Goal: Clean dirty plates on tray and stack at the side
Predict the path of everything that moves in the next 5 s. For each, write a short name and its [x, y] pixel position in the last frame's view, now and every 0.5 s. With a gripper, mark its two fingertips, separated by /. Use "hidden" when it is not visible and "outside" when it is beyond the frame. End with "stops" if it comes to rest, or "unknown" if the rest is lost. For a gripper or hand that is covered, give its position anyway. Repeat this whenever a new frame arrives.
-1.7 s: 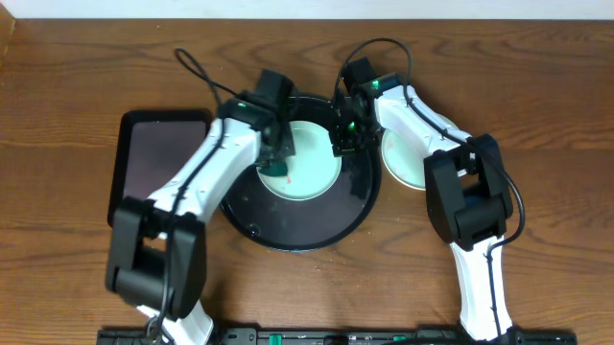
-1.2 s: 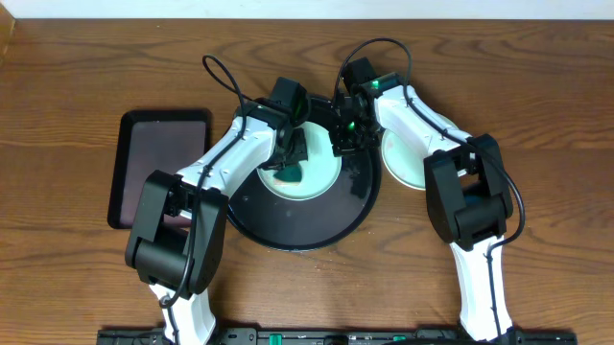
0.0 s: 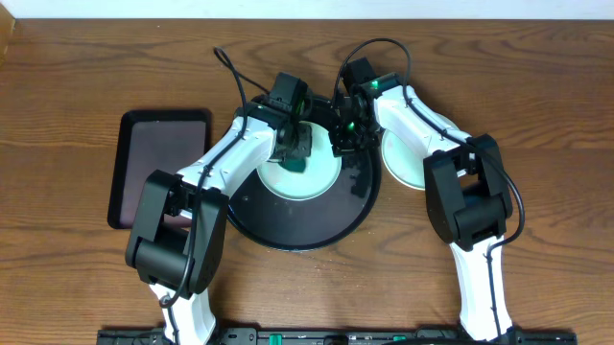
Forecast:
green sponge: [294, 158] [293, 173] [287, 159] [292, 156] [288, 148] [289, 147] [242, 138] [185, 138] [165, 146] stops
pale green plate: [299, 161] [298, 163] [297, 164] [297, 164] [297, 164] [297, 164] [297, 164] [298, 164] [305, 148] [306, 128] [298, 133]
robot's left gripper: [292, 144]/[295, 144] [280, 169]/[282, 169] [287, 141]/[289, 141] [281, 151]/[283, 151] [283, 133]/[286, 133] [285, 133]/[288, 133] [276, 141]/[279, 141] [169, 126]/[171, 125] [155, 133]/[158, 132] stops
robot's right gripper: [336, 155]/[336, 155] [335, 155]/[335, 155] [334, 156]/[334, 156] [334, 156]/[334, 156] [334, 156]/[334, 156] [334, 156]/[334, 156] [334, 156]/[334, 156] [335, 157]/[335, 157] [347, 119]/[347, 119] [332, 115]/[332, 115] [332, 108]/[332, 108]

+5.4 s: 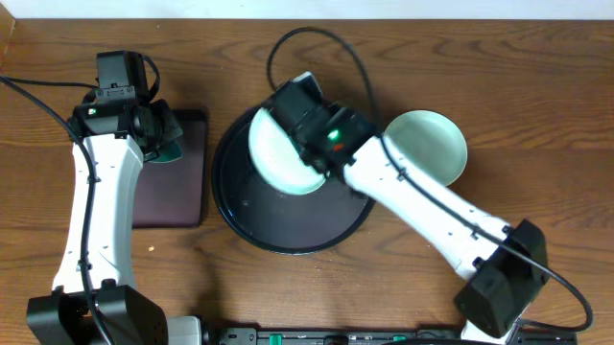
green sponge: [165, 146] [165, 147] [165, 148] [161, 153] [163, 163] [170, 166] [176, 169] stops
pale green plate: [290, 149] [311, 134] [422, 120] [424, 149] stops
robot's left gripper: [155, 133]/[158, 132] [155, 134]/[158, 133] [155, 135]/[158, 134] [152, 141]/[155, 140] [159, 153]/[161, 152] [157, 167]/[188, 160] [115, 115]/[156, 103] stops
robot's right gripper: [325, 127]/[325, 127] [366, 102]/[366, 102] [470, 128]/[470, 128] [463, 153]/[472, 156] [452, 147]/[495, 163] [462, 130]/[509, 147] [494, 101]/[551, 118] [530, 122]/[600, 137] [526, 155]/[598, 167] [488, 171]/[546, 177] [465, 189]/[515, 193]

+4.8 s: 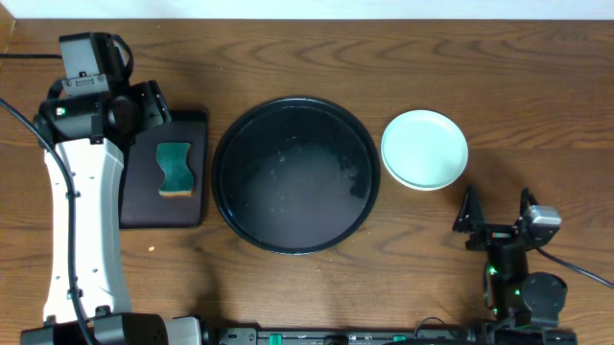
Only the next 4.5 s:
robot's left gripper: [115, 116]/[156, 104] [115, 116]/[156, 104] [115, 116]/[156, 104] [115, 116]/[156, 105] [112, 132]/[156, 119] [134, 188]/[175, 177] [144, 202]/[185, 193] stops

